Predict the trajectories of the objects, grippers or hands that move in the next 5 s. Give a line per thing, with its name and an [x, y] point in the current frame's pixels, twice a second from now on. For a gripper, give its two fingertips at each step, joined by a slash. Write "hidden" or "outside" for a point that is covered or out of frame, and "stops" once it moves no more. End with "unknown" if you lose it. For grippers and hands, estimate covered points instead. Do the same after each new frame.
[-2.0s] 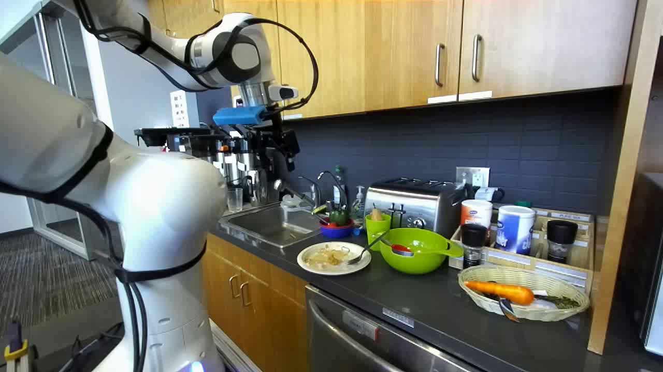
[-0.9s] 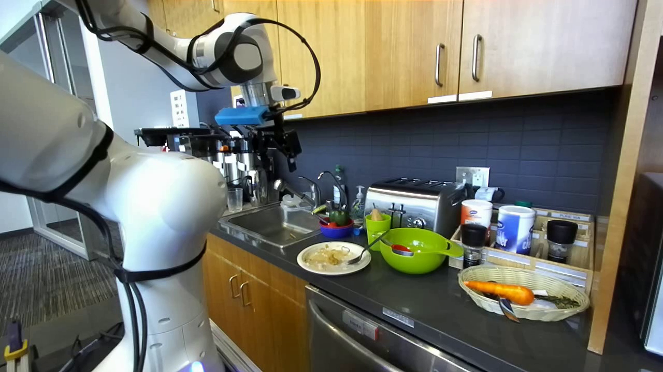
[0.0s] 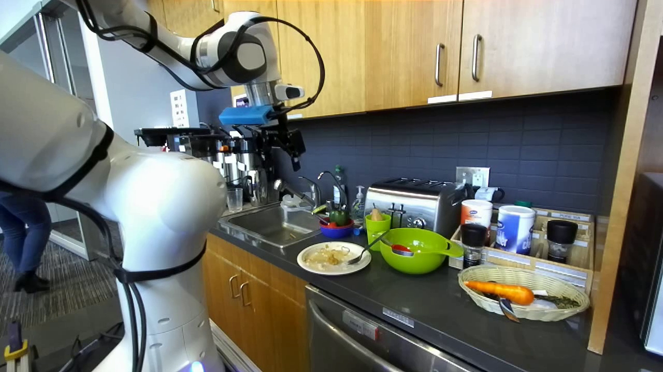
gripper: [297, 170]/[272, 167] [311, 171]/[287, 168] [330, 171]/[306, 166] [352, 175]/[328, 166] [363, 188]/[340, 174] [369, 198]/[348, 181] [376, 203]/[356, 184] [376, 204]/[357, 185] [377, 204]/[356, 185] [388, 204]/[367, 184] [399, 220]/[379, 197]

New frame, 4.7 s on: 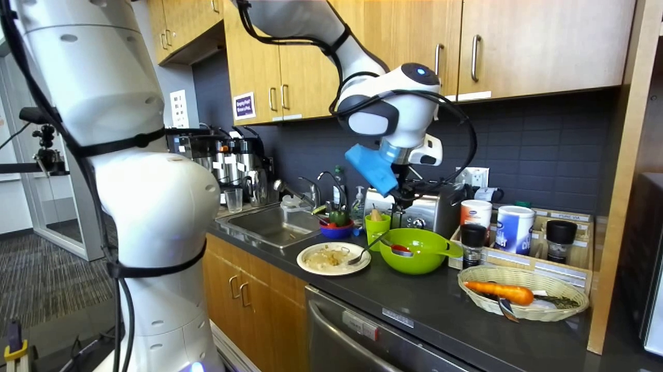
gripper: [395, 211]/[375, 189] [400, 228]/[381, 204] [397, 235]/[382, 209] [393, 233]/[379, 206] [389, 238]/[374, 211] [390, 241]/[375, 215] [390, 239]/[375, 213] [386, 238]/[375, 218] [385, 242]/[373, 222] [379, 237]/[375, 229] [376, 234]/[376, 233]

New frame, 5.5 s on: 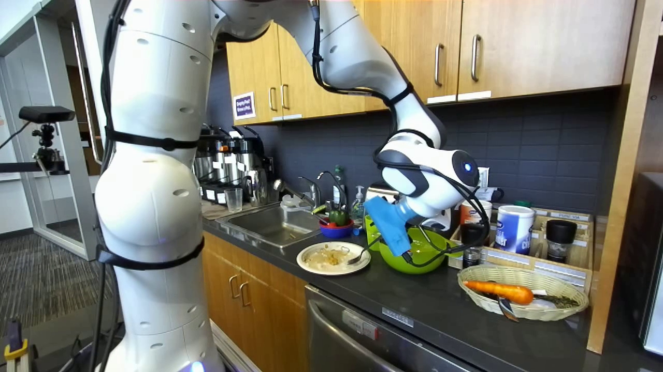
gripper: [381, 240]/[372, 225] [391, 238]/[374, 212] [391, 237]/[375, 211] [387, 235]/[373, 214] [379, 230]/[375, 223] [382, 230]/[379, 225] [391, 237]/[379, 218] [387, 237]/[370, 212] stops

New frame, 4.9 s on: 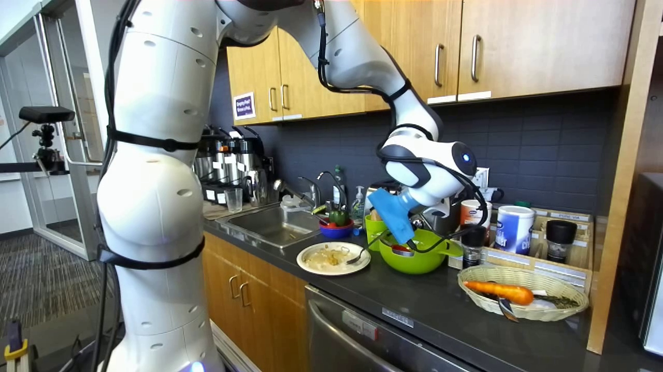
metal fork: [365, 247] [363, 244] [362, 238] [362, 235] [363, 233] [362, 231] [358, 229] [354, 227] [349, 225] stops
gripper: [388, 233]/[372, 210] [382, 229]/[375, 219] [380, 225]/[380, 224] [386, 226]/[385, 225] [389, 212]/[388, 211] [380, 211]/[379, 210] [369, 206]/[368, 205] [366, 202]/[365, 202] [357, 202]/[356, 201] [357, 201]/[356, 200] [349, 204]/[348, 203]

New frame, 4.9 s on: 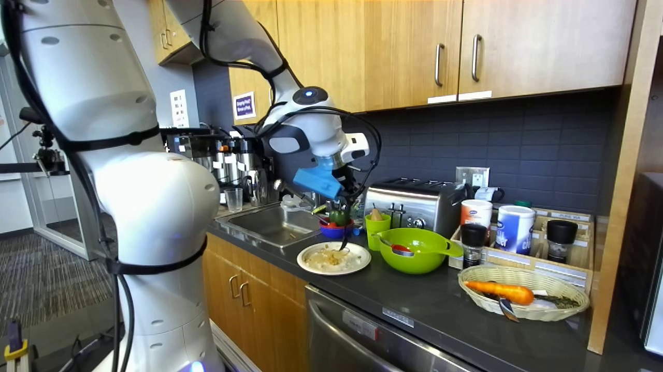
metal fork: [346, 227] [343, 228] [340, 230] [337, 233] [334, 234] [331, 237] [330, 240] [331, 239] [334, 236] stops
gripper: [351, 203]/[350, 203] [346, 204]/[345, 203] [344, 204]/[343, 204] [341, 208]/[340, 207] [339, 208]/[338, 208] [337, 212]/[336, 212] [336, 216]/[335, 215] [336, 215]/[335, 214] [338, 210]/[338, 210] stops

